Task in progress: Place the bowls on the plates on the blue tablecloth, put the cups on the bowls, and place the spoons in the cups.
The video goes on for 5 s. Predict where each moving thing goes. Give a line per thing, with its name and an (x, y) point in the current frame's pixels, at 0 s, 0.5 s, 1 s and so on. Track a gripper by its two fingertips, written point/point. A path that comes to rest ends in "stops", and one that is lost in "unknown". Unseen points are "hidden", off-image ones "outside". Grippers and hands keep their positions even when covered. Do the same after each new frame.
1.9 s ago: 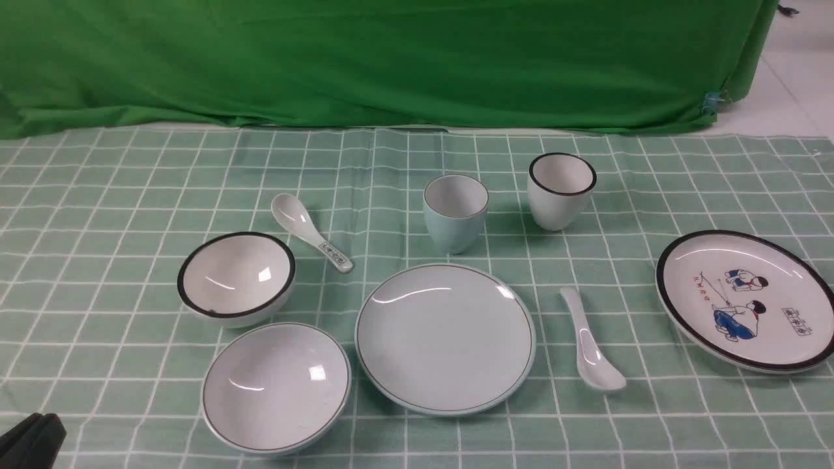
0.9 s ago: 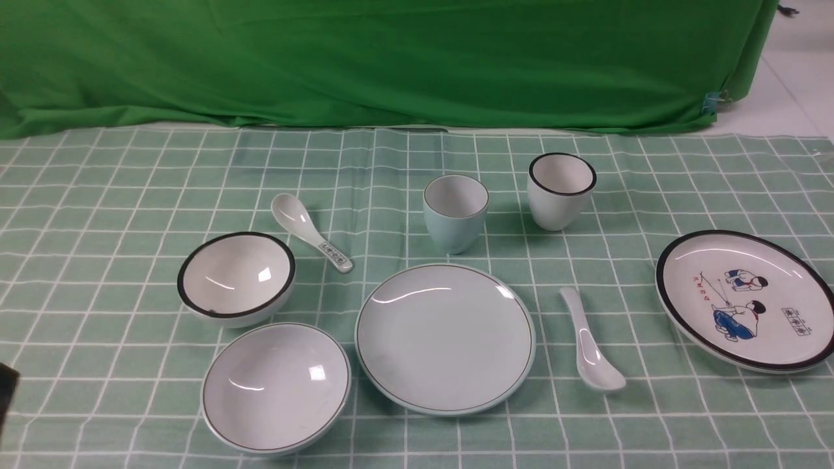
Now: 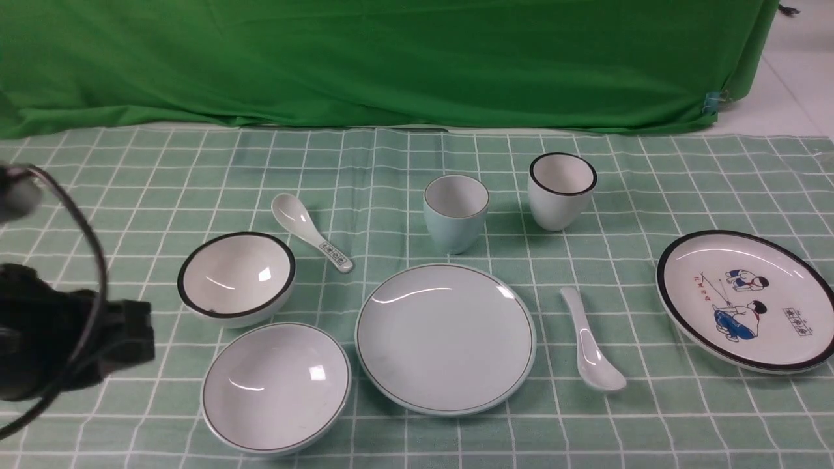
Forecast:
pale blue shallow bowl: (276, 388) (276, 388) (276, 388) (280, 395) (391, 326) (436, 307) (435, 319) stops
pale blue cup: (456, 214) (456, 214) (456, 214) (456, 214) (456, 214) (456, 214) (456, 214) (456, 214) (454, 213) (444, 188) (436, 245)
robot's left gripper: (169, 372)/(170, 372) (216, 376)/(217, 377) (194, 374)/(248, 381) (215, 392)/(220, 392) (325, 279)/(327, 279) (383, 307)/(385, 307) (372, 287)/(411, 290) (403, 166)/(451, 169) (414, 206)/(451, 207) (414, 123)/(418, 124) (414, 259)/(418, 260)

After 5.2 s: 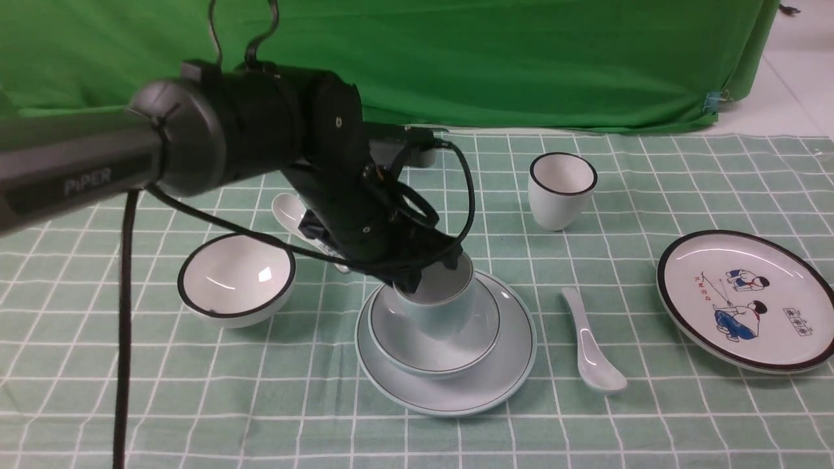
plain pale ceramic spoon: (592, 345) (592, 345) (592, 345) (592, 345) (598, 342) (600, 307) (494, 223) (441, 242) (433, 262) (429, 268) (429, 268)
robot's left gripper: (408, 282)/(412, 283) (402, 294)/(409, 296) (374, 248)/(400, 256) (246, 281)/(247, 282) (137, 363)/(138, 363) (130, 366)/(131, 367) (135, 353)/(136, 353) (129, 349)/(130, 350) (123, 349)/(125, 349) (119, 346)/(121, 346) (131, 318)/(132, 318)
robot's right gripper: outside outside (773, 333)/(785, 331) (584, 288)/(624, 277) (560, 311)/(592, 303) (577, 253)/(593, 248) (463, 148)/(482, 140) (418, 184)/(436, 176) (410, 212)/(434, 201) (555, 250)/(566, 241) outside

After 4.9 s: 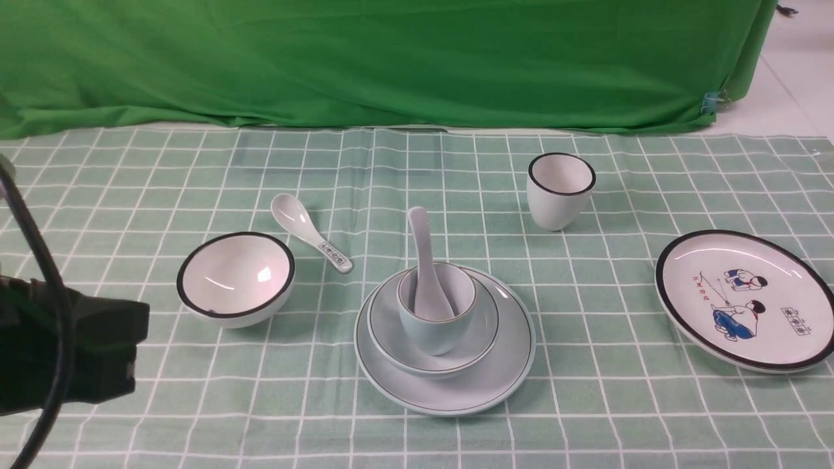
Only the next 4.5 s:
robot's left gripper: (130, 319)/(131, 320) (90, 369)/(91, 369) (87, 419)/(88, 419) (29, 344)/(31, 345) (35, 418)/(37, 418) (41, 425)/(43, 425) stops

